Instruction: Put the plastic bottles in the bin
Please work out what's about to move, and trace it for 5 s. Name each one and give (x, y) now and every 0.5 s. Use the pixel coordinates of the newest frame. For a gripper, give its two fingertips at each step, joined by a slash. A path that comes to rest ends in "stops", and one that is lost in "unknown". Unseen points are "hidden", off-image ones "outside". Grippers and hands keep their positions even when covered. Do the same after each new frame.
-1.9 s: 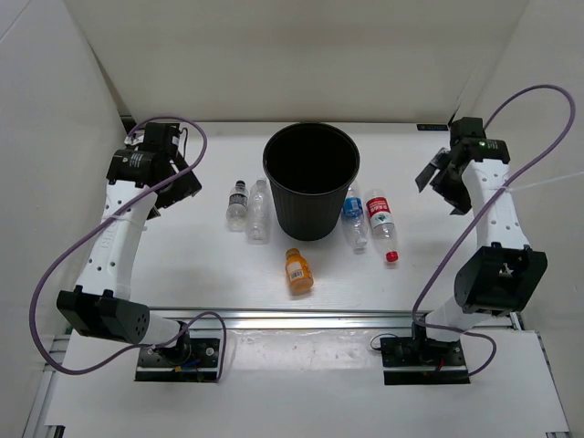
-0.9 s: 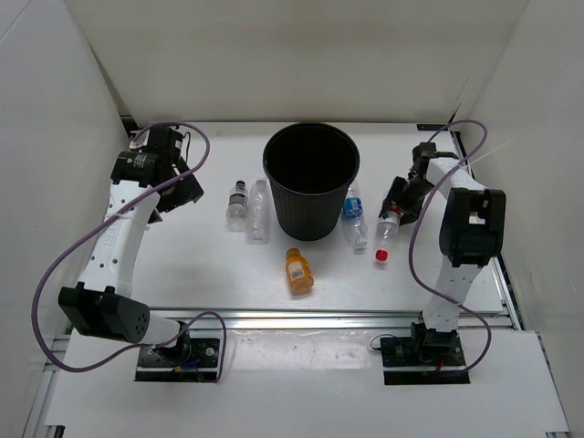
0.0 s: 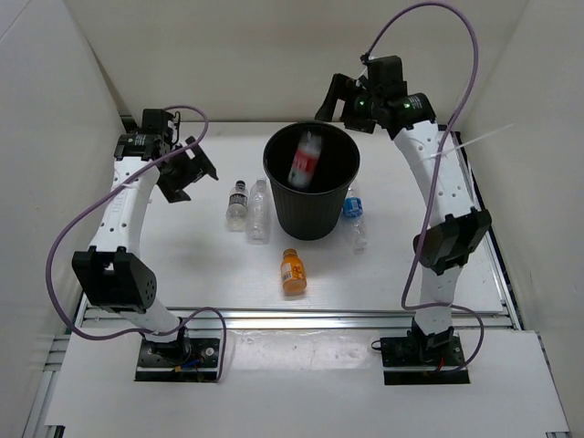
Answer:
red-label plastic bottle: (305, 162) (315, 177) (320, 184) stops
blue-label plastic bottle: (354, 218) (354, 218) (354, 218) (355, 214) (339, 142) (318, 148) (307, 173) stops
small black-label bottle: (237, 205) (237, 205) (237, 205) (237, 205) (237, 205) (237, 205) (237, 205) (237, 207) (219, 142) (277, 150) (312, 166)
robot's left gripper: (190, 197)/(215, 178) (194, 215)/(218, 195) (195, 215)/(219, 195) (197, 216)/(221, 197) (200, 217)/(222, 200) (208, 200)/(234, 184) (219, 207)/(245, 198) (231, 206)/(247, 200) (201, 152)/(218, 141) (288, 145)/(316, 140) (220, 156)/(247, 142)
robot's right gripper: (319, 115)/(347, 123) (377, 159)/(400, 177) (347, 198)/(369, 213) (355, 202)/(367, 212) (382, 53)/(398, 63) (311, 115)/(337, 124) (320, 104)/(344, 111) (329, 108)/(351, 117) (328, 116)/(349, 126) (327, 122)/(349, 132) (339, 127)/(361, 138)

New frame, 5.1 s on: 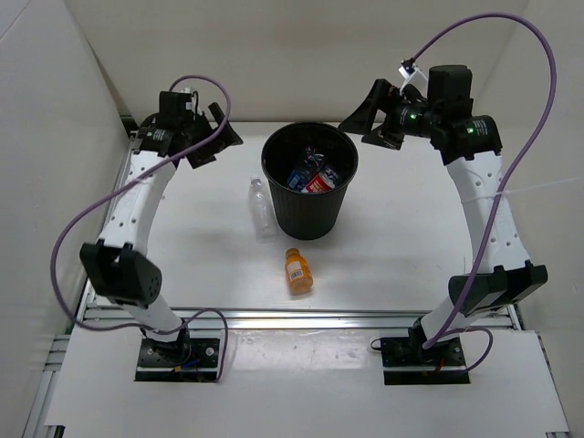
clear unlabelled bottle: (262, 209) (262, 209) (255, 213) (261, 125) (297, 141) (315, 169) (315, 169) (311, 164) stops
orange juice bottle: (298, 272) (298, 272) (298, 272) (298, 272) (298, 272) (298, 272) (298, 272) (301, 271) (297, 254) (288, 193) (297, 147)
robot's left gripper: (216, 158)/(241, 142) (240, 206)/(260, 190) (250, 215)/(265, 205) (212, 102)/(230, 90) (281, 135)/(309, 129) (143, 162)/(176, 142) (153, 238)/(184, 218) (156, 258)/(188, 240) (152, 263)/(185, 246) (143, 268)/(175, 248) (152, 259)/(182, 239)
robot's right gripper: (339, 127)/(361, 138) (340, 126)/(362, 137) (339, 128)/(361, 138) (337, 135)/(359, 147) (342, 139)/(363, 152) (358, 197)/(376, 216) (303, 275)/(331, 272) (289, 273)/(318, 266) (290, 284)/(311, 278) (290, 175)/(315, 172) (306, 162)/(340, 161)

